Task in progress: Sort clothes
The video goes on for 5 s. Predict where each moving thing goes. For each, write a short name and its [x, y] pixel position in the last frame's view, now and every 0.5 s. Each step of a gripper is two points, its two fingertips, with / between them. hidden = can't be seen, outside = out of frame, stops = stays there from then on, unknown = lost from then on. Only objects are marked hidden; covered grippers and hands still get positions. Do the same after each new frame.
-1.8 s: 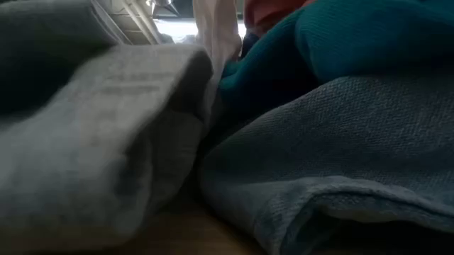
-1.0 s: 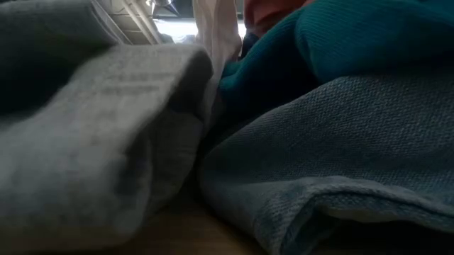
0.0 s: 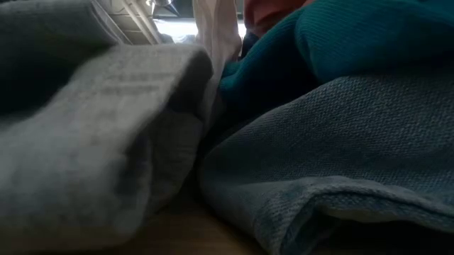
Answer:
dark gray garment: hidden hidden hidden hidden [101, 2] [127, 2] [131, 3] [126, 2] [121, 2] [116, 2] [144, 7]

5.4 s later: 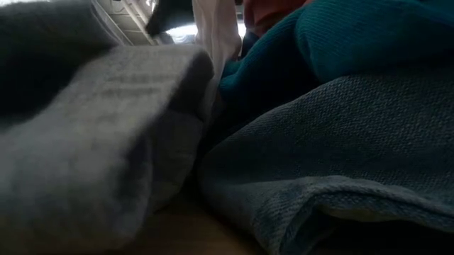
gray shirt: [96, 127] [96, 127] [95, 131] [94, 135] [94, 149] [94, 164] stops
pale pink garment: [216, 60] [216, 60] [208, 64] [203, 64] [204, 61] stops
coral red garment: [274, 17] [273, 17] [265, 20] stops
dark gray garment: [174, 13] [192, 23] [212, 26] [219, 23] hidden hidden hidden hidden hidden hidden hidden

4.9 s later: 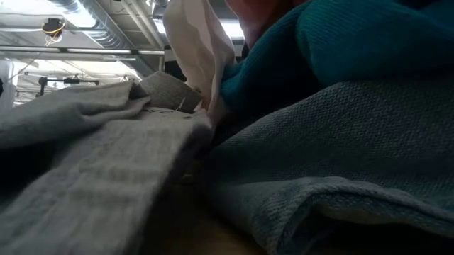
pale pink garment: [204, 59] [204, 59] [204, 59] [204, 59] [199, 63] [191, 70] [188, 76] [186, 75] [204, 50] [219, 16] hidden
robot gripper: outside outside outside [203, 26]/[227, 21] [205, 52]/[233, 48] [209, 70]/[231, 67] [214, 70]/[226, 68] [215, 60]/[223, 59] outside outside outside

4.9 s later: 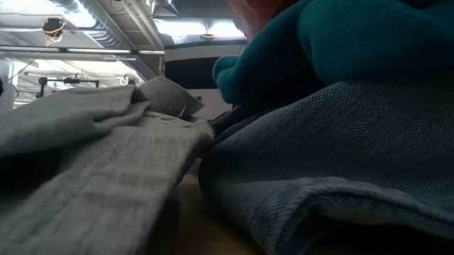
coral red garment: [264, 16] [264, 16] [264, 16] [264, 16] [264, 16] [264, 16] [264, 16] [265, 15] [266, 14] [269, 12] [262, 7]

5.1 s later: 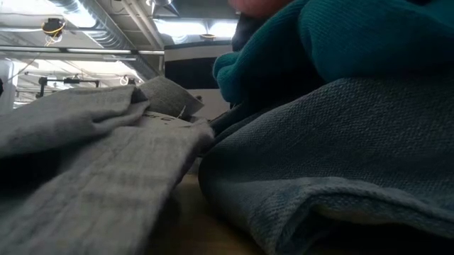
black garment: [255, 48] [248, 55] [244, 45] [243, 43] [243, 43] [243, 43] [243, 43] [243, 43] [239, 45] [235, 48] [231, 50]

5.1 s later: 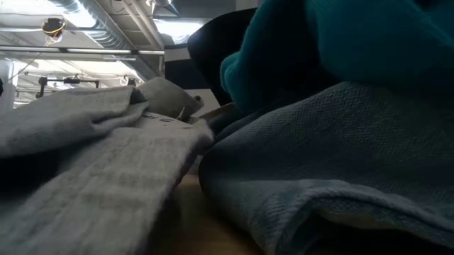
black garment: [231, 51] [231, 51] [230, 56] [228, 62] stops

